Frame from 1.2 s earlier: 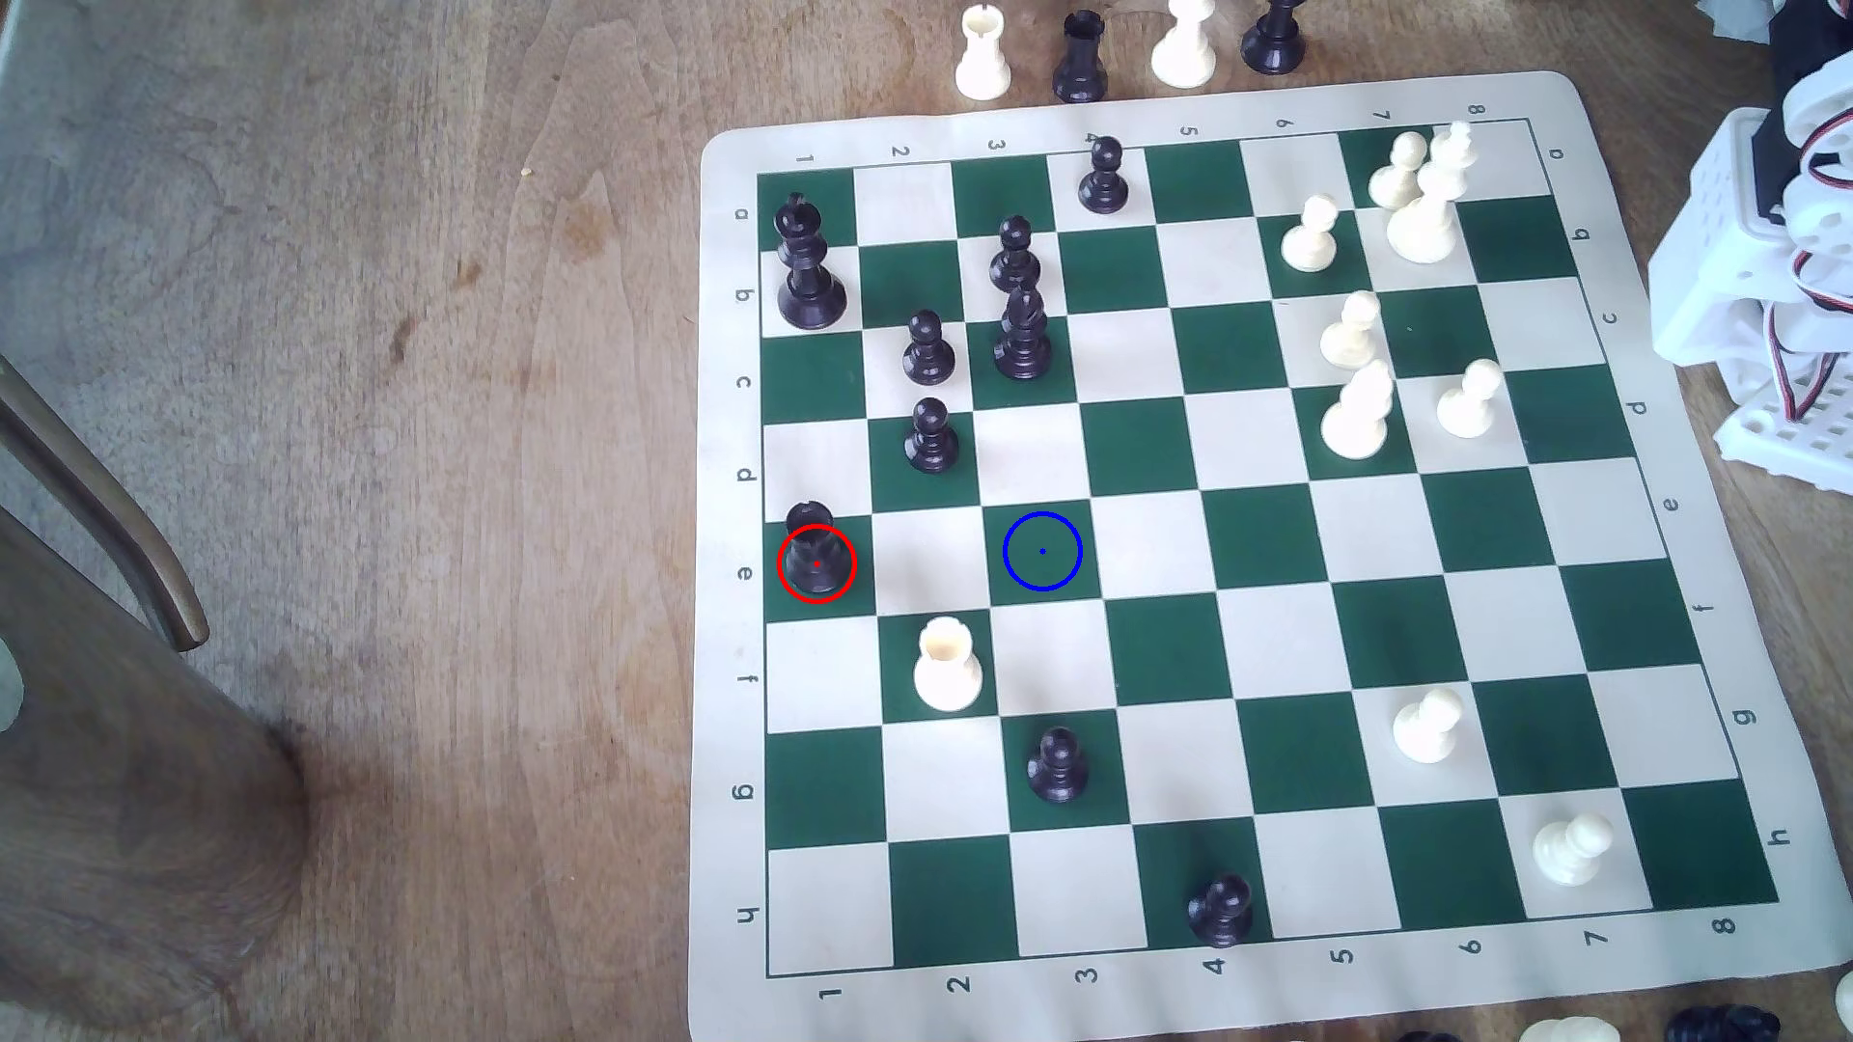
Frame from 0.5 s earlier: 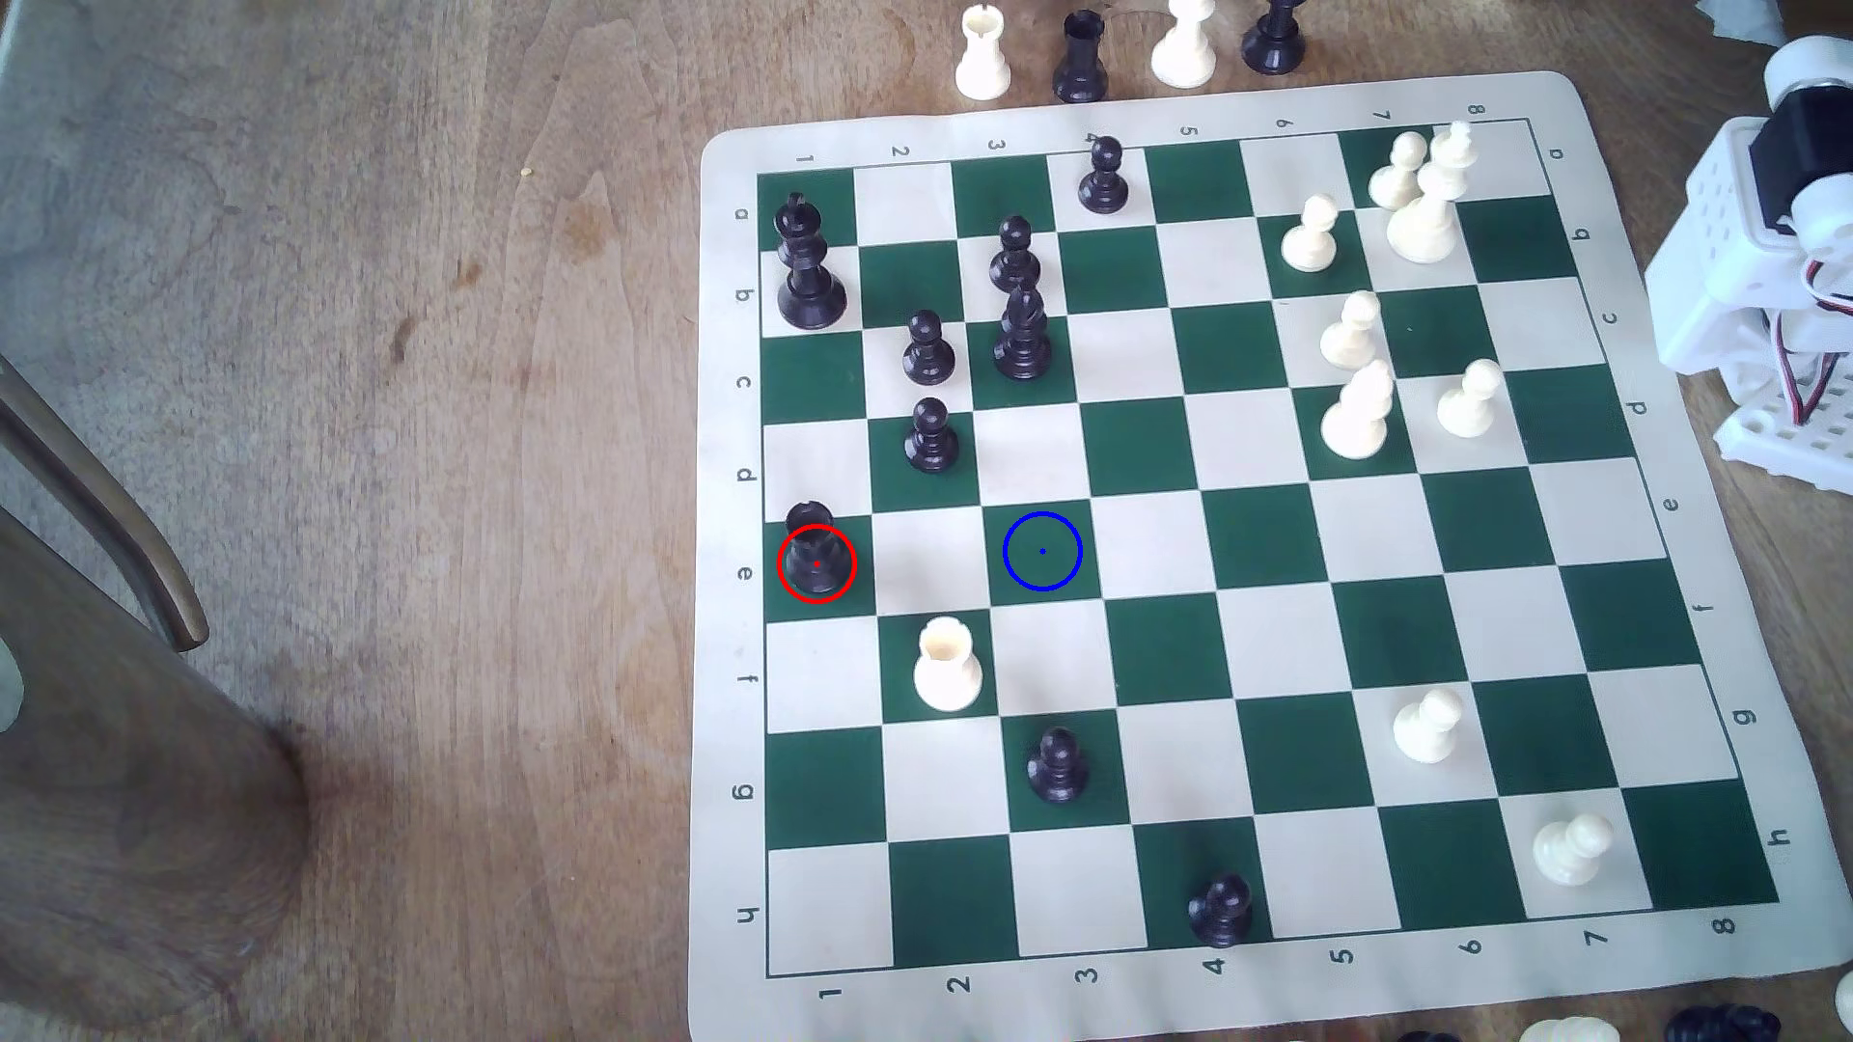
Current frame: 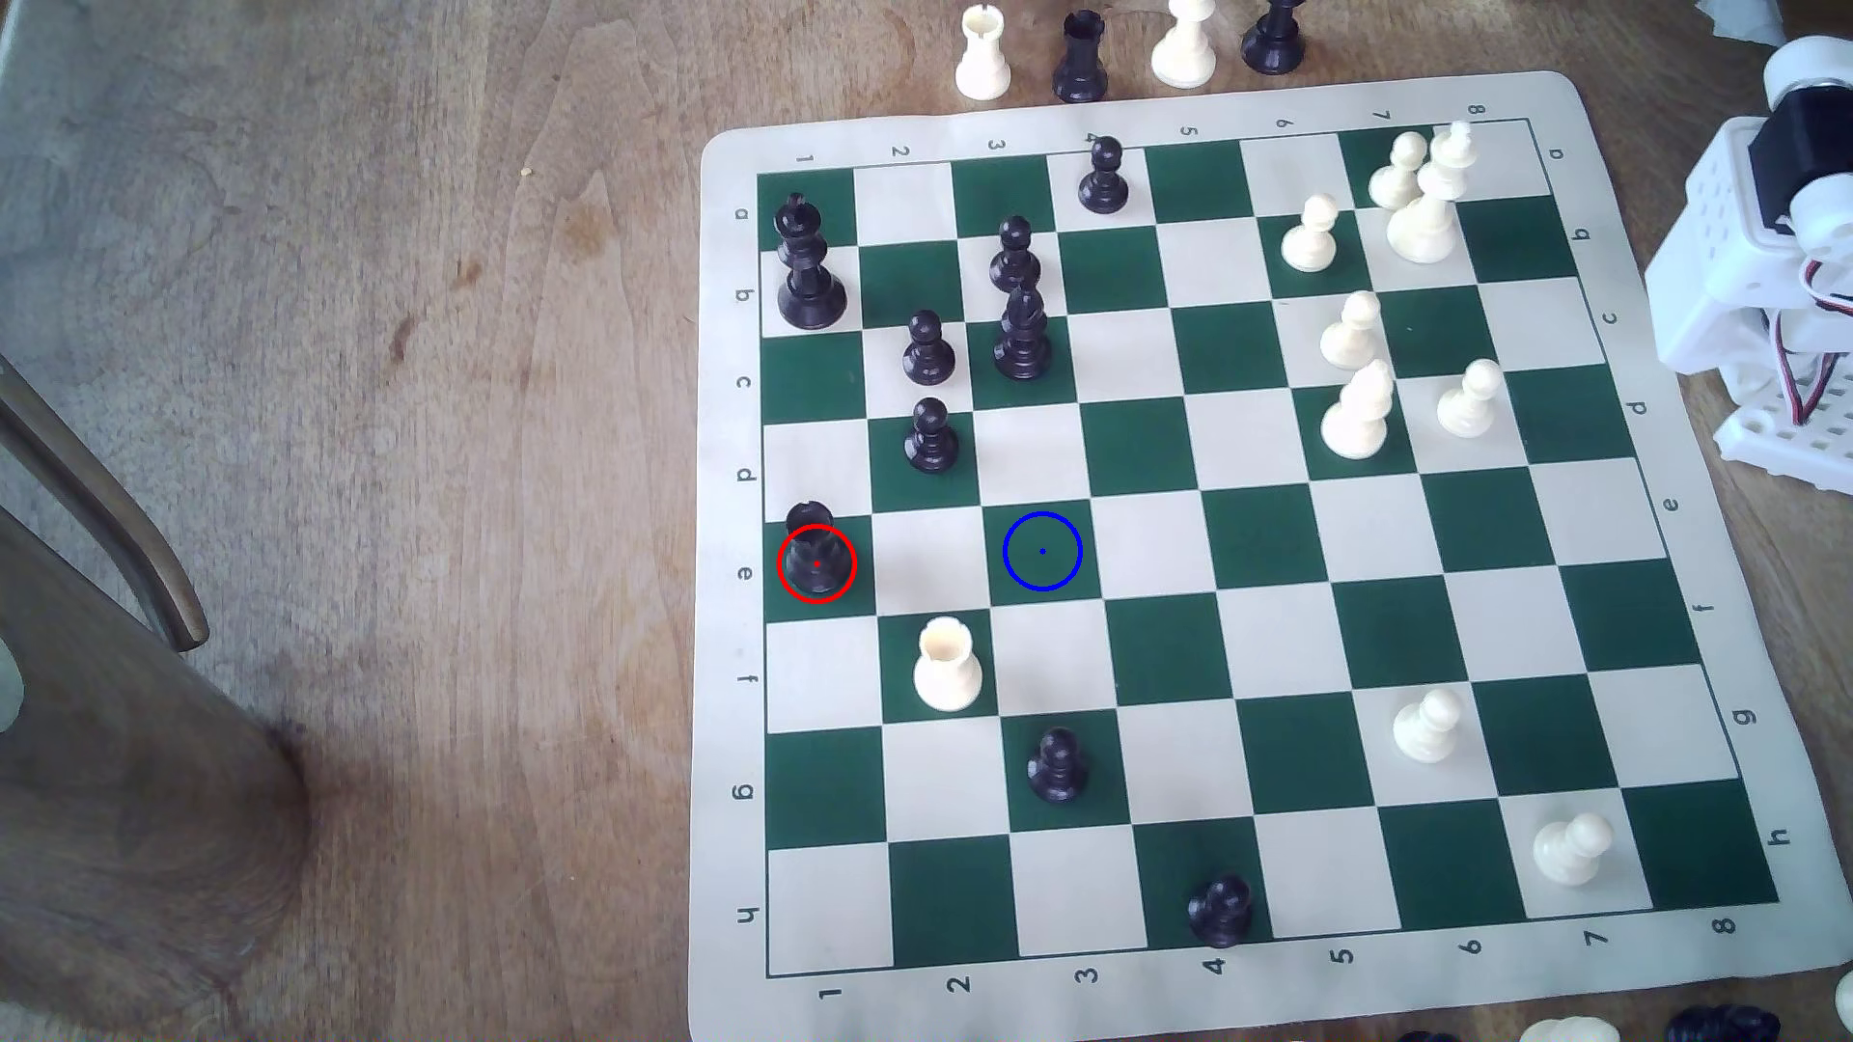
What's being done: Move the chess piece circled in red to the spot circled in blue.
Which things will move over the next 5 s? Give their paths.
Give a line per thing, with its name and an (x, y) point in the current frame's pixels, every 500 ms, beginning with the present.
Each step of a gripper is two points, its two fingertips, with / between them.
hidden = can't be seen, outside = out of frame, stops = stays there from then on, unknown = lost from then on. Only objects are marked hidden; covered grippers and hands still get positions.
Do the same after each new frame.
gripper: outside outside (1185, 273)/(1183, 268) (956, 460)/(954, 444) (824, 541)/(823, 521) (794, 515)/(792, 462) (771, 505)/(773, 453) (769, 544)/(770, 491) (755, 527)/(757, 474) (766, 538)/(768, 488) (774, 558)/(775, 523)

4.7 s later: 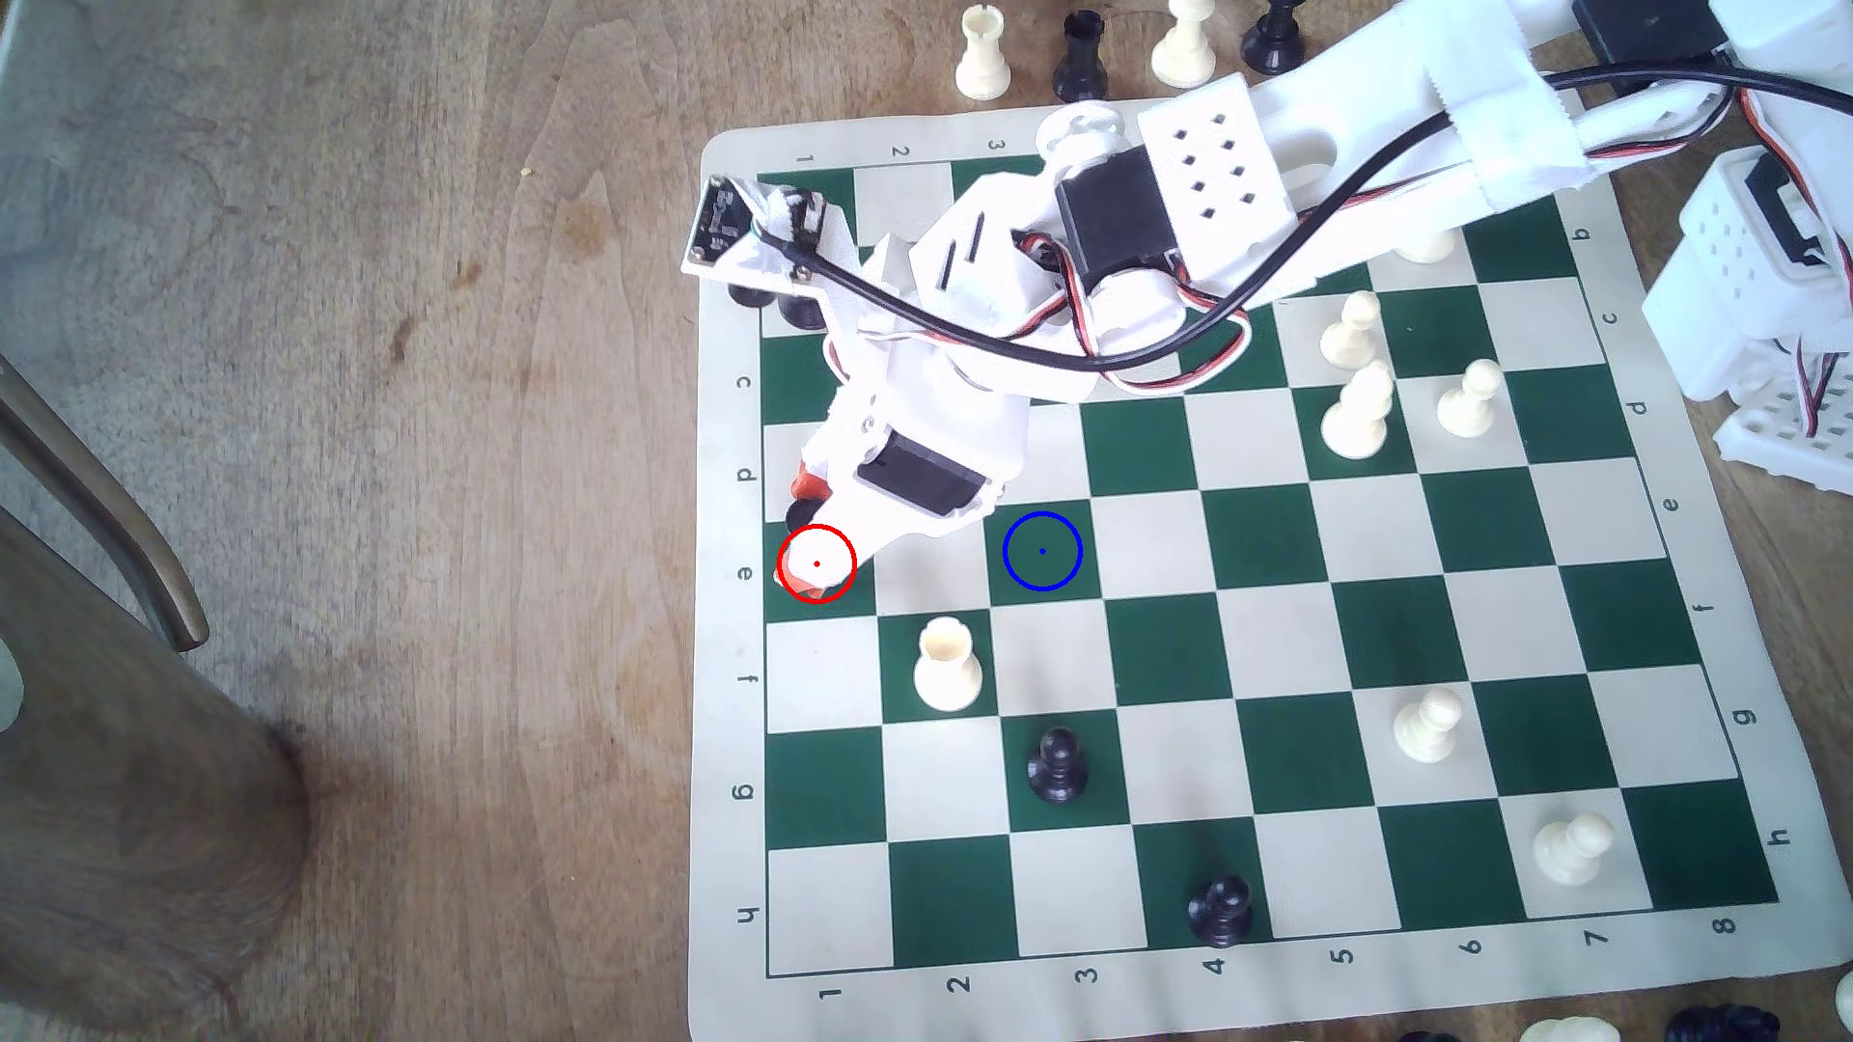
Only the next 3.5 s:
black rook: (816, 550) (816, 542) (875, 523) (972, 497) (1018, 500) (1031, 523) (1041, 536) (1048, 541)
gripper: (773, 558)/(774, 509) (774, 556)/(774, 537) (769, 550)/(769, 532) (904, 500)/(903, 482) (974, 520)/(973, 502) (986, 558)/(983, 541) (1001, 567)/(999, 550) (1009, 580)/(1007, 563)

